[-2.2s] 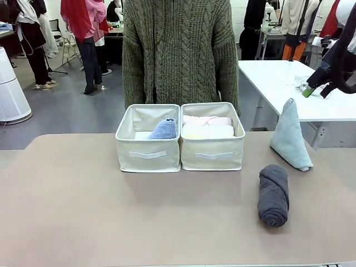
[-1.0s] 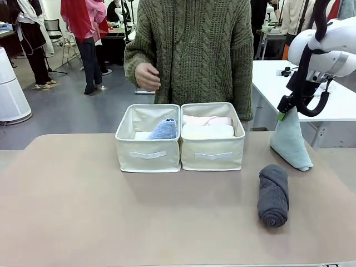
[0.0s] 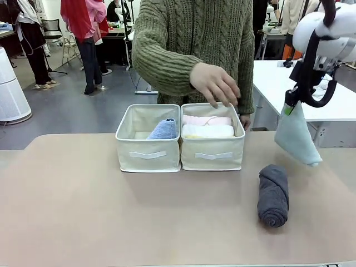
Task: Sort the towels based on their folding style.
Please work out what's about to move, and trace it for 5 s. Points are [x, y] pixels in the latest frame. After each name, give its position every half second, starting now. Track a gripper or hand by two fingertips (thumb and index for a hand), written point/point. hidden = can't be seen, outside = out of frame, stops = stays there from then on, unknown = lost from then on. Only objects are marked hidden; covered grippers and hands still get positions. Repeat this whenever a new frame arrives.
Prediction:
light blue triangle-folded towel: [296, 136] [336, 124] hidden hidden hidden hidden [349, 129] [338, 133] [339, 133] [323, 127] [296, 133]
dark gray rolled towel: [273, 196] [273, 196] [273, 196] [271, 191] [265, 144] [244, 97] [219, 107] [213, 116] [214, 127] [213, 144] [212, 151]
hand on the left: [216, 106]/[228, 106] [248, 153]/[262, 156] [260, 177]/[277, 195] [261, 182]/[279, 200] [251, 145]/[258, 157] [221, 104]/[227, 114] [194, 113]/[202, 124] [187, 121]/[195, 132] [194, 125]/[199, 137] [201, 133]/[203, 145] [202, 141]/[206, 153]
hand on the right: [243, 125]/[246, 130] outside outside outside outside [243, 120]/[247, 125] [236, 92]/[240, 100] [214, 129]/[217, 137] [210, 126]/[214, 135] [211, 127]/[216, 136] [212, 128]/[217, 137]
robot's right gripper: [291, 112]/[288, 113] [310, 98]/[306, 100] outside outside outside outside outside [335, 109]/[333, 110] [337, 109]/[334, 110] [313, 101]/[311, 103] [283, 108]/[283, 112]

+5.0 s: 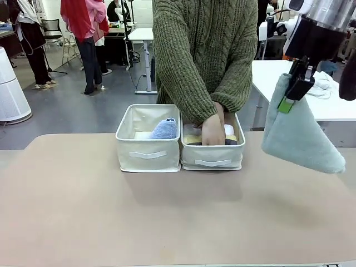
light blue triangle-folded towel: [296, 133] [298, 138] [298, 138] [294, 134] [247, 99] [197, 79] [165, 80] [160, 81] [154, 85] [145, 88] [144, 92]
hand on the left: [202, 141]/[206, 153] [204, 138]/[207, 149] [200, 122]/[205, 135] [185, 92]/[193, 103] [159, 92]/[159, 100] outside outside outside outside outside outside
hand on the right: [212, 128]/[217, 137] [212, 127]/[217, 136] [223, 99]/[227, 110] [235, 106]/[238, 114] outside outside outside outside [241, 126]/[244, 130] stops
robot's right gripper: [283, 108]/[283, 112] [284, 113]/[285, 117] [284, 113]/[284, 117] [284, 113]/[284, 117] [231, 69]/[231, 73] [167, 58]/[167, 62] [145, 62]/[145, 66] [145, 62]/[145, 66] [140, 68]/[140, 72] [133, 68]/[133, 72] [134, 74]/[134, 78]

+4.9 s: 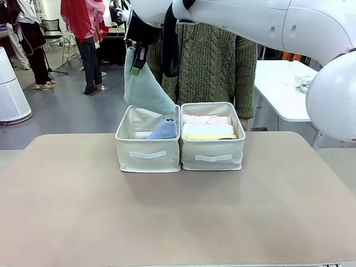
light blue triangle-folded towel: [144, 89] [144, 102] [145, 114] [146, 123] [146, 126] [145, 128] [145, 129] [144, 129] stops
robot's right gripper: [134, 71]/[134, 75] [136, 85]/[135, 88] [137, 98]/[136, 101] [140, 109]/[139, 112] [140, 115]/[139, 118] [139, 122]/[139, 124] [138, 125]/[138, 128] [138, 124]/[137, 129] [138, 120]/[137, 130] [139, 119]/[138, 130] [139, 117]/[138, 127]

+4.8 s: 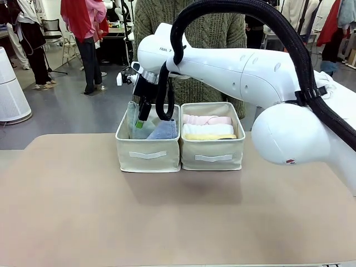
robot's right gripper: [139, 118]/[138, 128] [140, 114]/[138, 124] [139, 104]/[137, 115] [148, 94]/[144, 105] [184, 80]/[176, 92] [234, 99]/[221, 112] [241, 98]/[227, 113] [245, 95]/[235, 108] [328, 49]/[343, 60] [339, 80]/outside outside

